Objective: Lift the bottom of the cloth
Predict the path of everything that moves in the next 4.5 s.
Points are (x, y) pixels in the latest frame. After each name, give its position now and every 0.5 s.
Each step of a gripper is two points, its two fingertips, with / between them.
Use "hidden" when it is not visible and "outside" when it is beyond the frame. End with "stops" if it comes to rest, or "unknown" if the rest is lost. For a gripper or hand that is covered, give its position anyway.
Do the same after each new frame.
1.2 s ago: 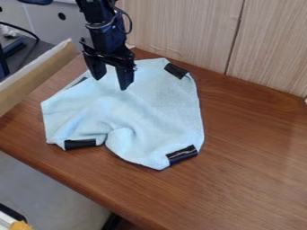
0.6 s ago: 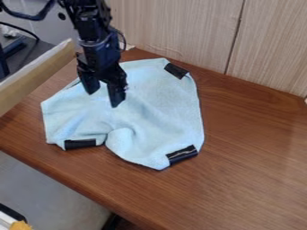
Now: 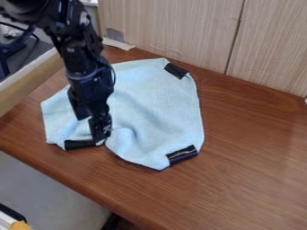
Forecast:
light blue cloth: (132, 111) (132, 111) (131, 110) (132, 112) (133, 113) (131, 118) (128, 127) (124, 136) stops
black robot gripper: (99, 143)/(82, 120) (94, 163)/(81, 139) (92, 161)/(82, 142) (91, 158)/(84, 144) (91, 155)/(86, 147) (85, 165)/(82, 159) (77, 184)/(75, 177) (69, 203)/(68, 195) (70, 205)/(67, 193) (73, 203)/(68, 185)

